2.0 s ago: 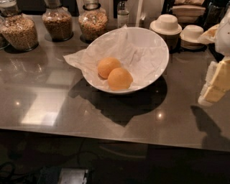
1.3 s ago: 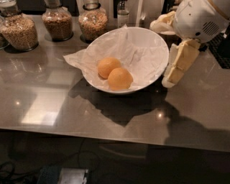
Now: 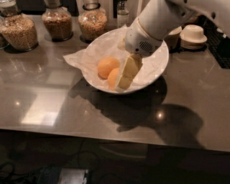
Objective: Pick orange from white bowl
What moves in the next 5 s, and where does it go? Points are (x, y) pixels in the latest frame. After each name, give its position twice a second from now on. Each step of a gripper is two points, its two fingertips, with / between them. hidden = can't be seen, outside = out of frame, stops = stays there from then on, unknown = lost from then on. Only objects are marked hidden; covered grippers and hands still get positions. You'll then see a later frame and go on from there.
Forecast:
robot gripper: (119, 90)/(119, 47) (117, 87)/(120, 45) (115, 76)/(132, 41) (113, 69)/(141, 39) (110, 72)/(138, 43) (108, 74)/(136, 47) (107, 79)/(133, 53) (104, 83)/(130, 58) (97, 83)/(127, 61) (101, 77)/(130, 57) (112, 61)/(139, 44)

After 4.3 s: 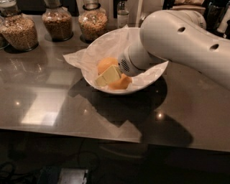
robot gripper: (97, 83)/(127, 61) (109, 66)/(136, 49) (113, 57)/(138, 42) (117, 56)/(134, 44) (119, 58)/(135, 46) (121, 64)/(140, 48) (122, 69)/(145, 49) (117, 71)/(141, 50) (108, 73)/(134, 52) (107, 81)/(131, 59) (108, 85)/(128, 65)

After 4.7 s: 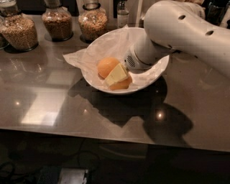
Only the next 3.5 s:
larger orange: (120, 79) (121, 79) (123, 79) (122, 76) (122, 64) (126, 52) (139, 51) (143, 60)
robot gripper: (107, 83)/(130, 62) (109, 86)/(128, 67) (112, 87)/(127, 70) (111, 83)/(127, 66) (111, 71)/(127, 55) (116, 61)/(131, 45) (131, 63)/(140, 43) (138, 76)/(142, 51)

